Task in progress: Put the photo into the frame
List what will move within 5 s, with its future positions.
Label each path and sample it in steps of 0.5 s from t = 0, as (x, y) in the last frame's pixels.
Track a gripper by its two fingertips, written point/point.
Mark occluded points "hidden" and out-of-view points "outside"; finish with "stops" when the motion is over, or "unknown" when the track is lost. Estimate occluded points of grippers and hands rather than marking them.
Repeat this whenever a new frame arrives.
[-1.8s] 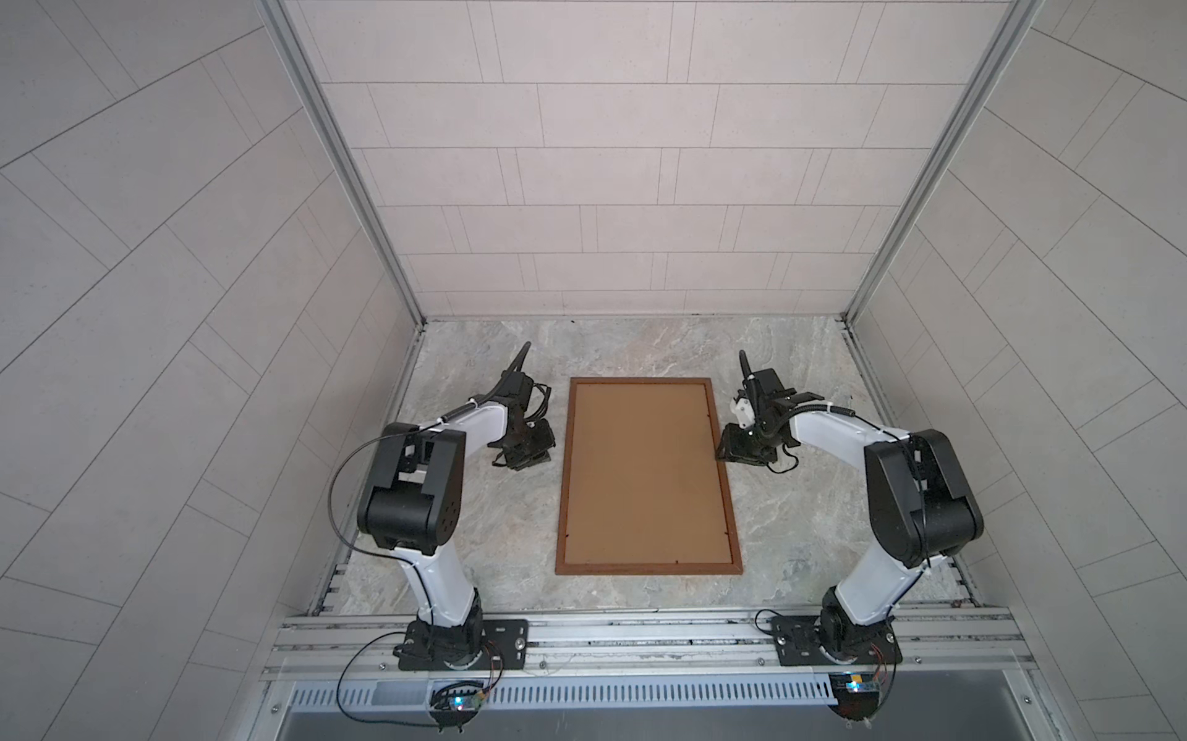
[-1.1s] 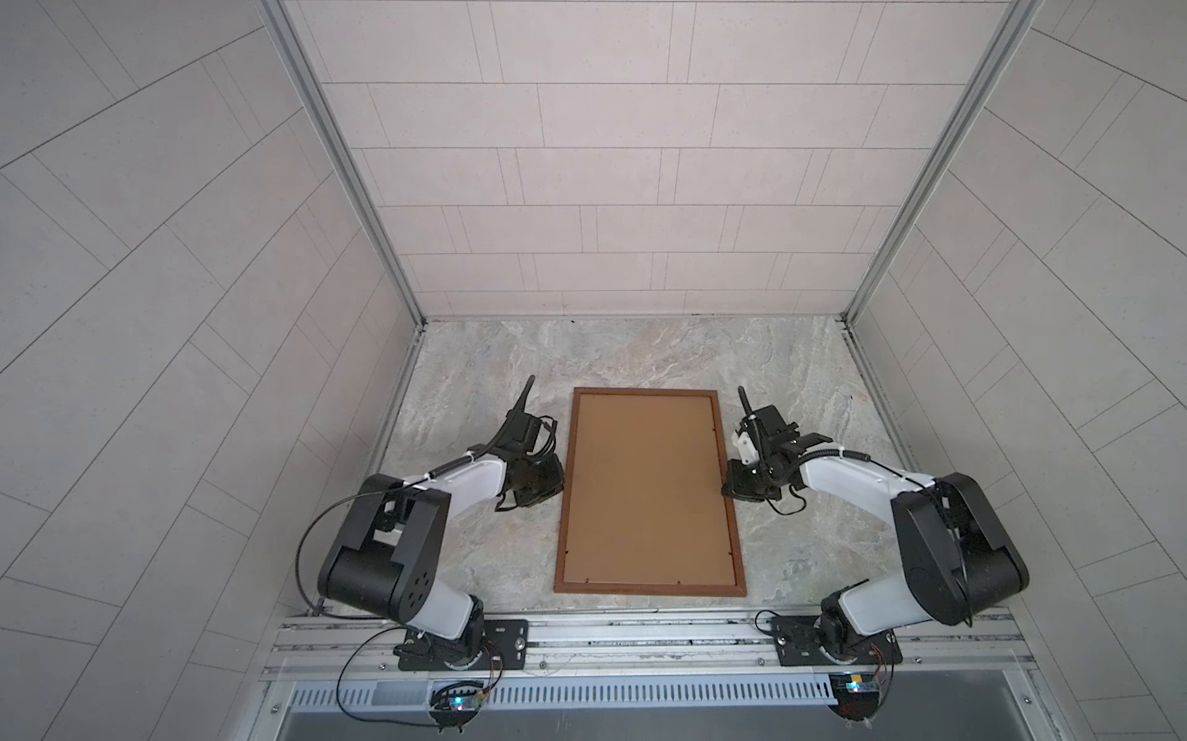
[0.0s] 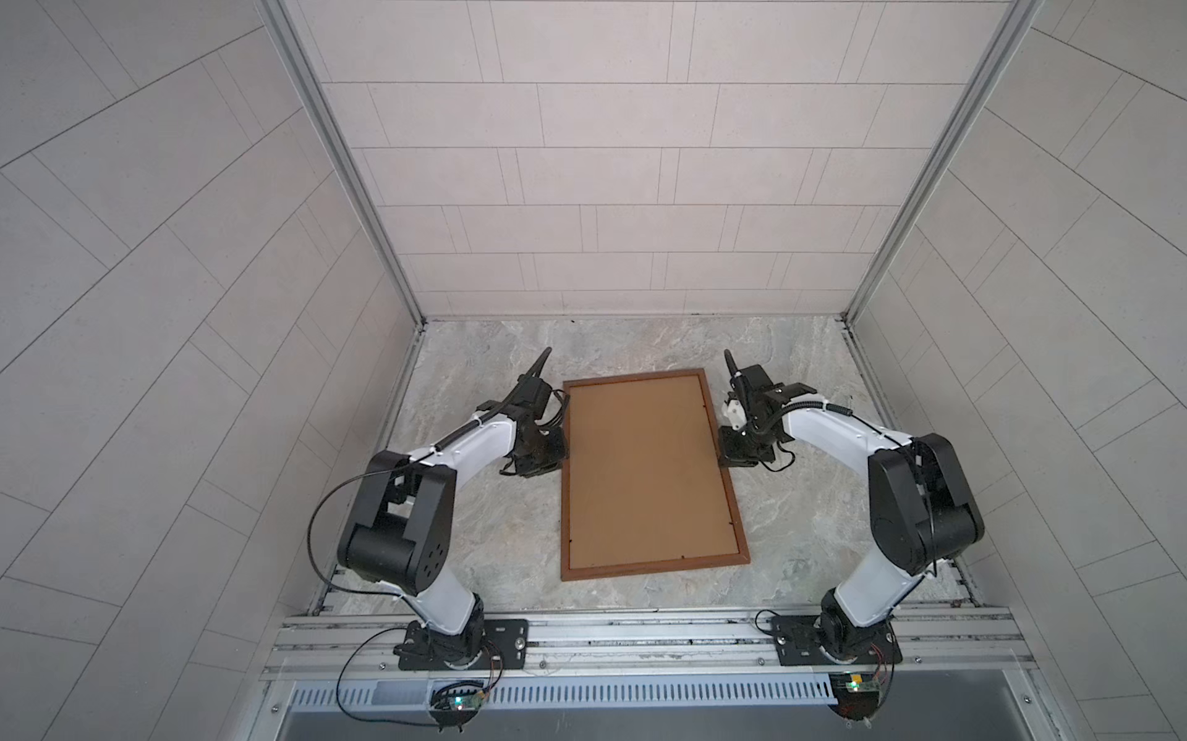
right gripper: (720, 458)/(721, 465) (723, 472)/(725, 480) (718, 456)/(720, 461) (711, 425)/(714, 431) stops

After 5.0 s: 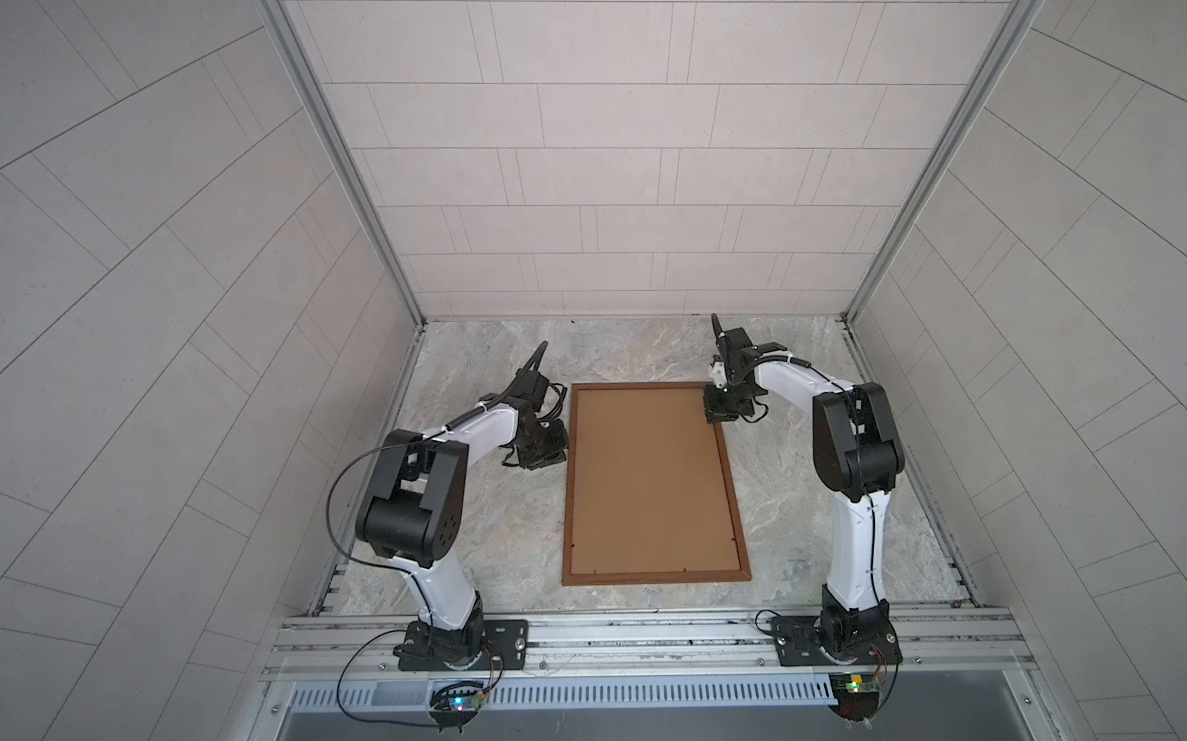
left gripper: (564, 454)/(560, 461) (564, 454)/(560, 461) (564, 452)/(560, 459) (568, 431)/(565, 438) (581, 377)/(578, 383) (599, 382)/(594, 384) stops
right gripper: (709, 417)/(712, 422) (709, 417)/(712, 422) (705, 417)/(709, 422) (707, 417)/(711, 423) (717, 418)/(721, 424) (709, 433)/(713, 438) (705, 439)/(709, 445) stops

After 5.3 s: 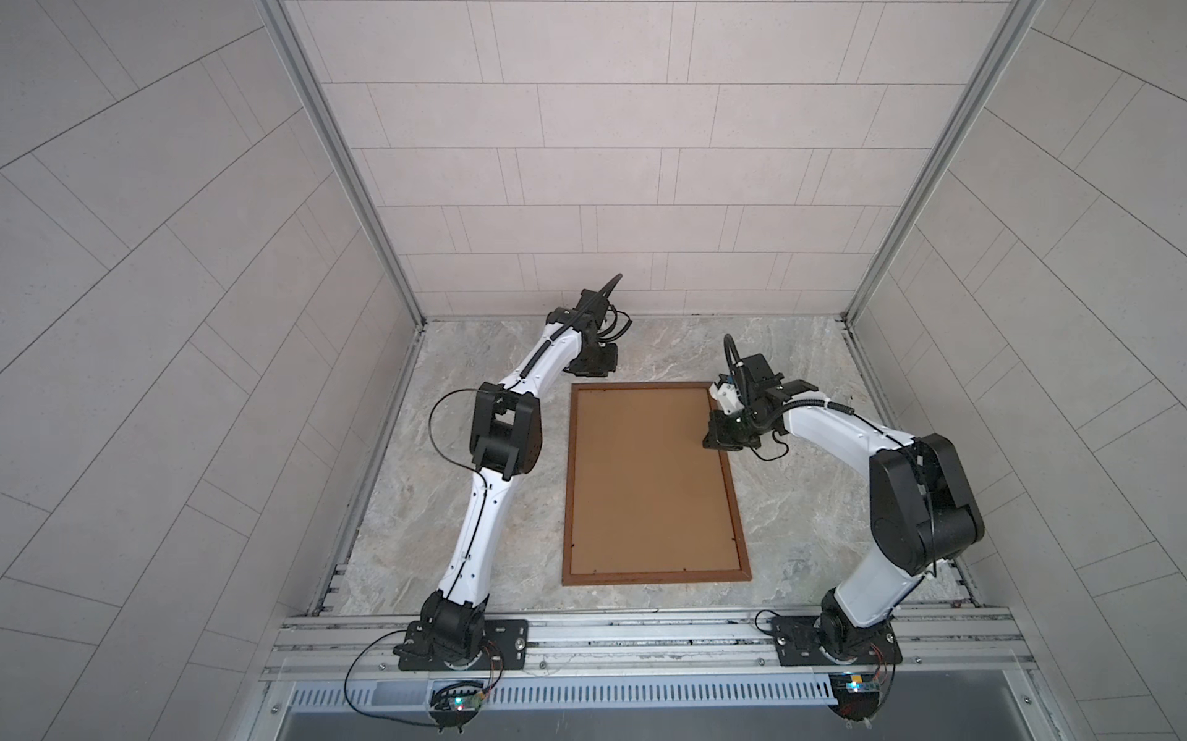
left gripper: (605, 374)/(599, 376) (604, 383)/(598, 385) (589, 399)/(584, 402) (583, 418)/(578, 422) (588, 436)/(582, 440) (593, 454)/(587, 458) stops
right gripper: (703, 443)/(707, 448) (703, 443)/(707, 449) (686, 402)/(690, 407) (671, 376)/(675, 381) (663, 378)/(668, 383) (656, 381)/(662, 385) stops

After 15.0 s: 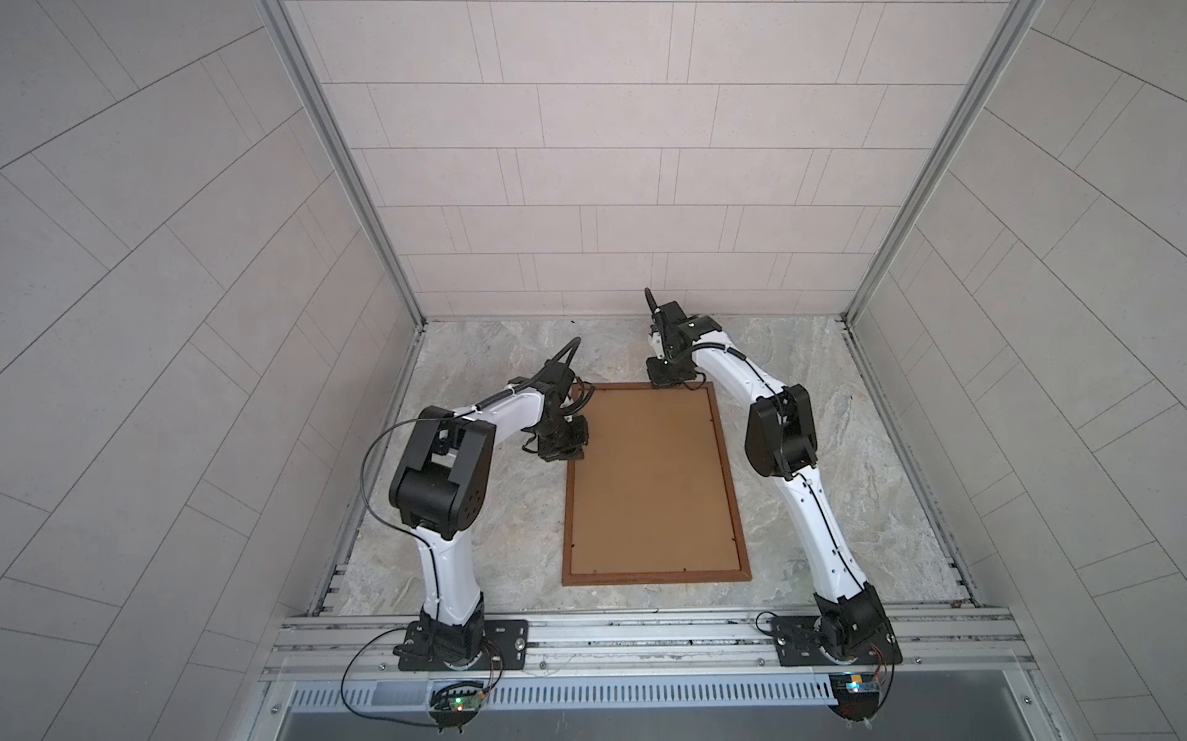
left gripper: (582, 456)/(577, 459) (582, 454)/(577, 458) (582, 452)/(577, 456) (582, 450)/(577, 454) (582, 450)/(577, 454) (560, 440)/(555, 444) (549, 450)/(542, 455) stops
right gripper: (653, 383)/(658, 387) (653, 383)/(658, 387) (653, 382)/(658, 386) (653, 381)/(658, 384) (653, 378)/(658, 382) (690, 399)/(694, 404) (717, 438)/(722, 446) (720, 460)/(724, 469) (717, 457)/(721, 467) (716, 451)/(720, 460) (714, 444)/(720, 453)

